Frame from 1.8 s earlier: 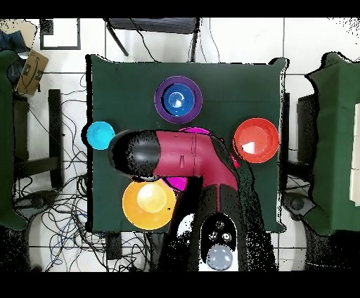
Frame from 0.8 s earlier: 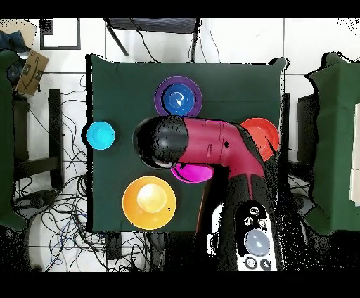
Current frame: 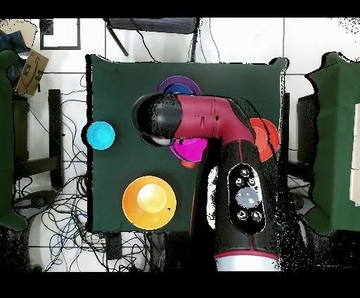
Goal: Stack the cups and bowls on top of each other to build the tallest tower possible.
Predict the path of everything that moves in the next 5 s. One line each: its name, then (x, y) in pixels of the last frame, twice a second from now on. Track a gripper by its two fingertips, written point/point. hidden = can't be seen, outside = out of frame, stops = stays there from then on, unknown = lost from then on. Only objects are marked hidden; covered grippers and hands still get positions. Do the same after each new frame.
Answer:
large magenta bowl: (199, 132) (196, 128) (190, 126) (191, 122) (191, 118) (188, 113) (183, 109) (183, 107) (183, 106) (181, 105) (180, 104)
gripper: (171, 126)/(171, 126) (170, 118)/(170, 118) (164, 116)/(164, 116) (161, 115)/(161, 115) (165, 109)/(165, 109) (163, 102)/(163, 102) (157, 100)/(157, 100) (158, 97)/(158, 97) (157, 98)/(157, 98) (155, 96)/(155, 96) (156, 93)/(156, 93)

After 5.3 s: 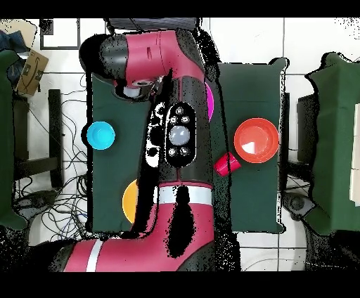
large magenta bowl: (181, 103) (182, 101) (183, 98) (184, 99) (183, 100) (183, 101) (183, 100) (183, 100) (183, 100) (184, 97) (184, 95)

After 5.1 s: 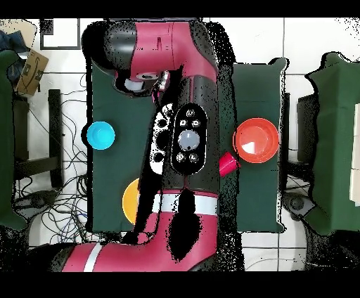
large magenta bowl: (184, 95) (184, 96) (185, 100) (185, 103) (184, 103) (184, 103) (184, 100) (182, 98) (180, 96) (177, 97) (182, 98)
gripper: (159, 88)/(159, 88) (158, 90)/(158, 90) (159, 99)/(159, 99) (159, 103)/(159, 103) (159, 103)/(159, 103) (158, 102)/(158, 102) (158, 97)/(158, 97) (158, 92)/(158, 92) (155, 92)/(155, 92) (152, 92)/(152, 92) (157, 93)/(157, 93)

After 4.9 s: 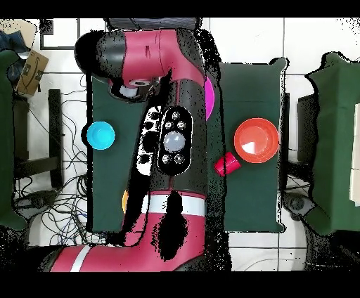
large magenta bowl: (181, 98) (184, 101) (185, 106) (186, 111) (185, 111) (184, 111) (184, 110) (181, 108) (179, 102) (180, 100) (182, 101)
gripper: (157, 93)/(157, 93) (161, 94)/(161, 94) (161, 102)/(161, 102) (162, 104)/(162, 104) (161, 100)/(161, 100) (161, 100)/(161, 100) (160, 100)/(160, 100) (157, 95)/(157, 95) (155, 89)/(155, 89) (153, 92)/(153, 92) (154, 96)/(154, 96)

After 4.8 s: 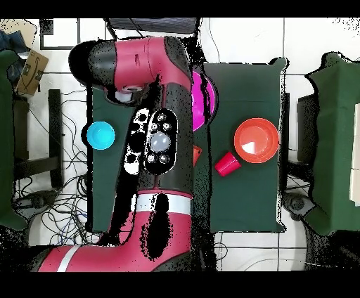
gripper: (153, 95)/(153, 95) (154, 96)/(154, 96) (148, 95)/(160, 97) (148, 95)/(160, 97) (147, 94)/(160, 96) (147, 92)/(159, 94) (147, 92)/(159, 94) (145, 86)/(158, 88) (143, 80)/(156, 83) (138, 82)/(151, 85) (131, 90)/(145, 92)

